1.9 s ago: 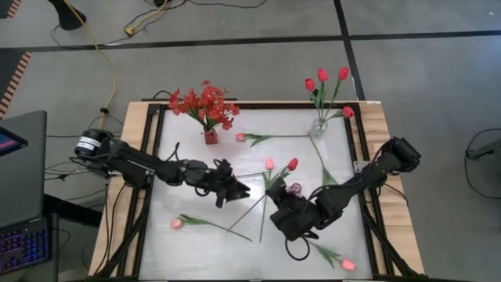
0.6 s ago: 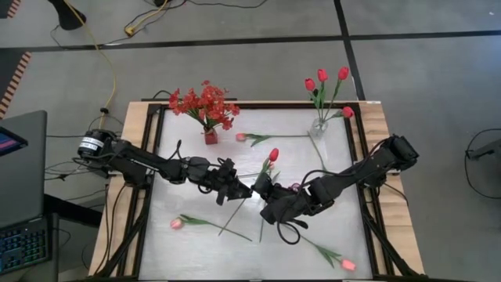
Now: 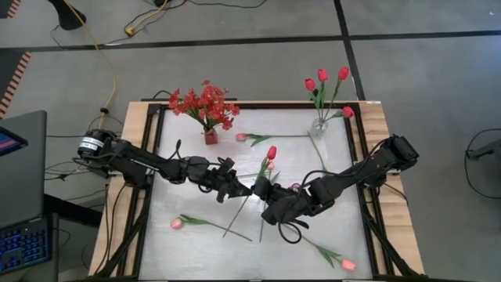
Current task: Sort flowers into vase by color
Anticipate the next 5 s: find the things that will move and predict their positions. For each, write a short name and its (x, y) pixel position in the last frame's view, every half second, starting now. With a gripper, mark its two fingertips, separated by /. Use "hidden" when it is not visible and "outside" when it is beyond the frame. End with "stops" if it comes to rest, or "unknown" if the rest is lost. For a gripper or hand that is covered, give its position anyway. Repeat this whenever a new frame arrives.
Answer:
red tulip: (254, 187) (258, 174) (261, 161) (265, 154) (267, 163) (270, 175) stops
robot's left gripper: (253, 194)/(252, 194) (253, 191)/(253, 191) (256, 169)/(256, 169) (262, 164)/(262, 164) (262, 173)/(262, 173) (262, 180)/(262, 180) (262, 178)/(262, 178) stops
robot's right gripper: (253, 187)/(252, 186) (254, 188)/(251, 186) (286, 184)/(283, 176) (299, 177)/(298, 170) (275, 178)/(276, 164) (262, 184)/(261, 168) (262, 184)/(262, 167) (262, 183)/(262, 166) (259, 183)/(259, 166) (258, 182)/(258, 167) (258, 172)/(258, 169)

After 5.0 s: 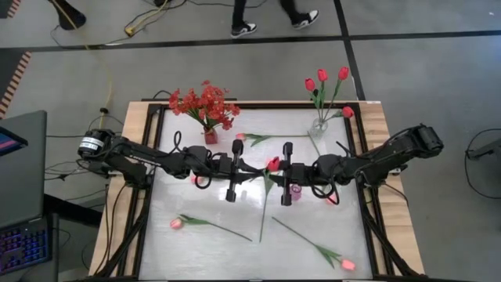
red tulip: (271, 171) (287, 148) (304, 125) (321, 104) (322, 99) (322, 98) (322, 97) (324, 96) (325, 97) (326, 99) (326, 102)
robot's left gripper: (263, 175)/(263, 175) (258, 160)/(259, 170) (245, 152)/(246, 165) stops
robot's right gripper: (258, 172)/(258, 169) (269, 158)/(270, 156) (302, 125)/(302, 124) (317, 107)/(318, 107) (321, 102)/(322, 101) (320, 100)/(321, 99) (319, 99)/(320, 98) (321, 100)/(322, 99) (324, 100)/(325, 100) (323, 106)/(325, 105) (323, 108)/(325, 107)

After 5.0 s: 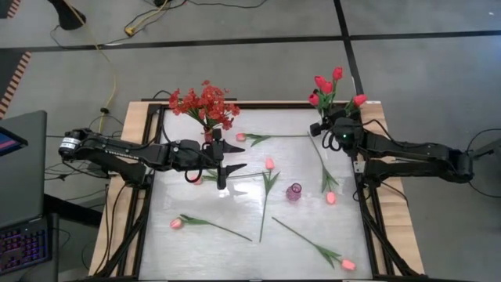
red tulip: (326, 102) (325, 108) (324, 114) (323, 119) (322, 121) (324, 121) (325, 117) stops
robot's left gripper: (245, 151)/(247, 164) (245, 151)/(247, 164) (245, 151)/(247, 164) (245, 152)/(247, 164) (245, 152)/(247, 164) (245, 152)/(247, 164) (245, 152)/(247, 165) (245, 152)/(247, 165) (245, 155)/(246, 168) (242, 169)/(242, 182) (238, 183)/(237, 196)
robot's right gripper: (323, 108)/(325, 107) (319, 109)/(328, 105) (319, 120)/(327, 114) (321, 123)/(329, 115) (318, 126)/(326, 118) (321, 121)/(329, 114) (324, 118)/(333, 113) (326, 120)/(335, 116) (327, 127)/(335, 123) (322, 144)/(329, 139) (322, 165)/(327, 159)

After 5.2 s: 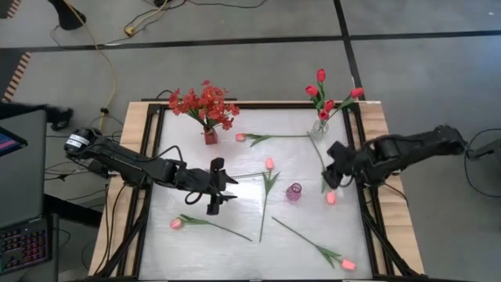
pink tulip: (224, 177) (224, 177) (224, 177) (223, 178) (223, 178) (227, 180) (236, 181) stops
robot's left gripper: (238, 184)/(237, 196) (234, 181)/(235, 193) (231, 170)/(232, 181) (231, 171)/(232, 181) (233, 178)/(233, 183) (234, 181)/(234, 181) (243, 182)/(243, 182) (245, 182)/(245, 182) stops
robot's right gripper: (322, 175)/(327, 169) (317, 194)/(321, 187) (317, 195)/(320, 187) (316, 192)/(319, 184) (315, 192)/(318, 184) (307, 186)/(310, 178) (277, 185)/(278, 176) (259, 191)/(260, 184) (254, 192)/(255, 185) (253, 190)/(254, 185) (255, 190)/(255, 190)

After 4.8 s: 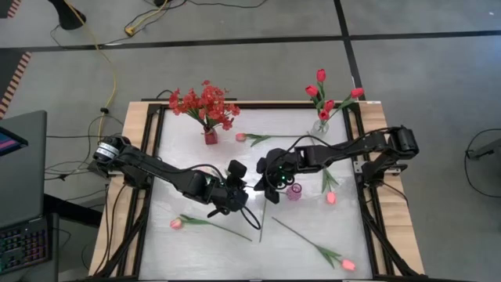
pink tulip: (238, 183) (241, 174) (262, 160) (284, 157) (283, 163) (282, 169) stops
robot's left gripper: (246, 182)/(245, 185) (248, 181)/(245, 192) (216, 184)/(213, 196) (219, 179)/(218, 191) (226, 181)/(224, 192) (226, 179)/(225, 190) (226, 179)/(225, 190) (226, 179)/(225, 190) (226, 182)/(224, 193) stops
robot's right gripper: (255, 190)/(255, 190) (259, 185)/(259, 184) (282, 167)/(282, 166) (291, 175)/(291, 174) (287, 178)/(287, 177) (286, 178)/(286, 178) (288, 178)/(288, 177) (288, 179)/(289, 176) (294, 181)/(295, 178) (322, 163)/(323, 161) (336, 141)/(338, 138)

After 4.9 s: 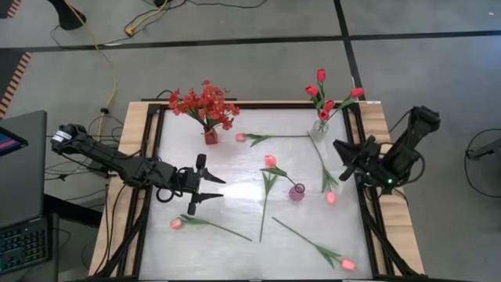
pink tulip: (325, 172) (325, 172) (325, 172) (325, 172) (325, 172) (325, 172) (328, 175) (324, 172) (317, 156) (320, 135) (323, 129)
robot's right gripper: (334, 143)/(336, 141) (333, 161)/(334, 155) (312, 173)/(314, 168) (327, 167)/(332, 165) (322, 163)/(326, 160) (320, 169)/(326, 165) (325, 171)/(326, 170) (323, 170)/(323, 170) (318, 155)/(318, 155) (315, 134)/(315, 134) (322, 122)/(322, 122)

